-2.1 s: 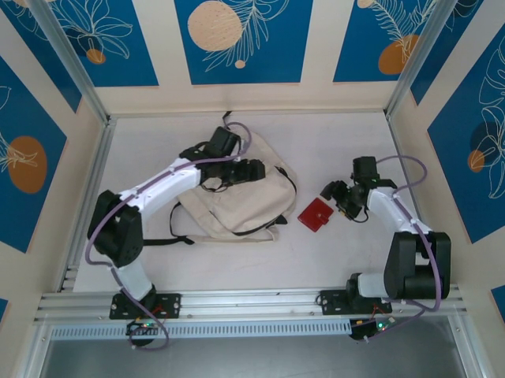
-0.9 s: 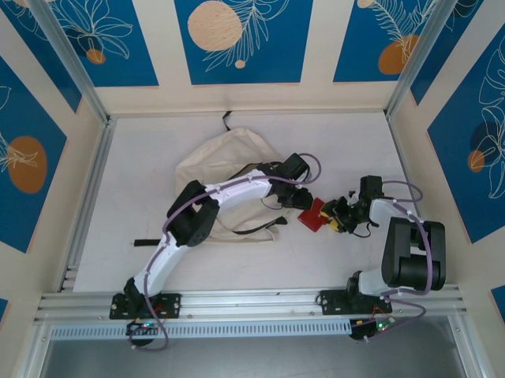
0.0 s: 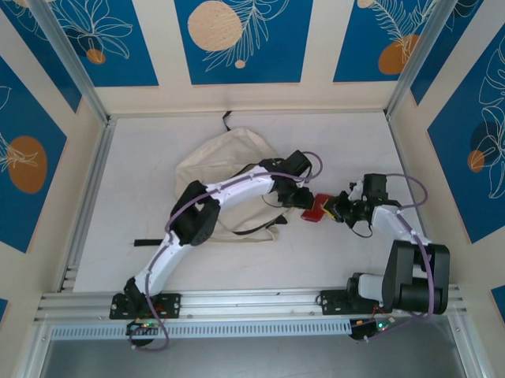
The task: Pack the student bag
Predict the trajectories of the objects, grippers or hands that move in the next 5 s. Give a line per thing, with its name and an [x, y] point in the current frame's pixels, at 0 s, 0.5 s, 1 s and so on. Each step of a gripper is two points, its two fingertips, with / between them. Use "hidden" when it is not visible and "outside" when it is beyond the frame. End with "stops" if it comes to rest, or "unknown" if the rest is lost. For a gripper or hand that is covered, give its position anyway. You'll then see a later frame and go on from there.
red wallet: [318, 208] [292, 195] [265, 182] [243, 171] [241, 169] [241, 168] [234, 166] [226, 165] hidden hidden hidden
robot's left gripper: [300, 207]/[308, 208] [243, 164]/[261, 162] [209, 175]/[229, 171] [209, 176]/[228, 172] [211, 177]/[226, 177] [211, 172]/[225, 176] [212, 166]/[223, 168] [209, 171]/[217, 172] [216, 170]/[218, 169] [219, 172]/[219, 172] [206, 165]/[217, 162]
robot's right gripper: [324, 208]/[325, 209] [294, 186]/[295, 187] [259, 184]/[260, 185] [248, 168]/[248, 169] [241, 166]/[243, 168] [244, 168]/[245, 169] [236, 162]/[237, 163] [229, 162]/[229, 164] [225, 164]/[226, 167] [232, 166]/[235, 171] [243, 170]/[252, 175]

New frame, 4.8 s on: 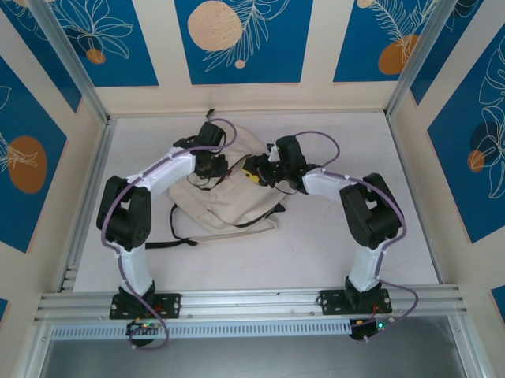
robot's left gripper: [217, 172]/[221, 171] [170, 178]/[189, 169] [142, 208]/[163, 191] [142, 208]/[163, 191] [146, 207]/[166, 190] [173, 206]/[184, 191] [204, 191]/[208, 183] [208, 186]/[208, 186] [207, 187]/[207, 187] [205, 188]/[205, 188] [201, 192]/[201, 192]
robot's right gripper: [242, 168]/[247, 174] [223, 170]/[236, 168] [198, 195]/[208, 184] [201, 194]/[209, 183] [207, 187]/[209, 185] [208, 178]/[209, 177] [210, 175]/[210, 175] [212, 176]/[214, 175] [216, 172]/[216, 172] [230, 165]/[230, 165] [245, 153]/[245, 153]

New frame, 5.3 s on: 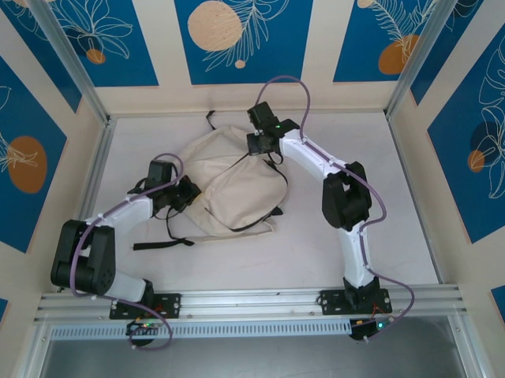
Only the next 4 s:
beige backpack: [233, 180] [236, 179] [244, 176] [249, 175] stops
robot's left gripper: [199, 194]/[200, 193] [203, 188]/[203, 188] [206, 170]/[214, 164] [139, 166]/[168, 155] [116, 200]/[145, 190] [132, 192]/[161, 188] [145, 188]/[172, 187] [145, 183]/[172, 182] [145, 182]/[172, 181]
robot's right gripper: [259, 144]/[259, 144] [270, 152]/[270, 152] [292, 145]/[307, 149] [333, 130]/[361, 140] [345, 167]/[371, 178] [323, 175]/[349, 177] [320, 175]/[345, 175] stops

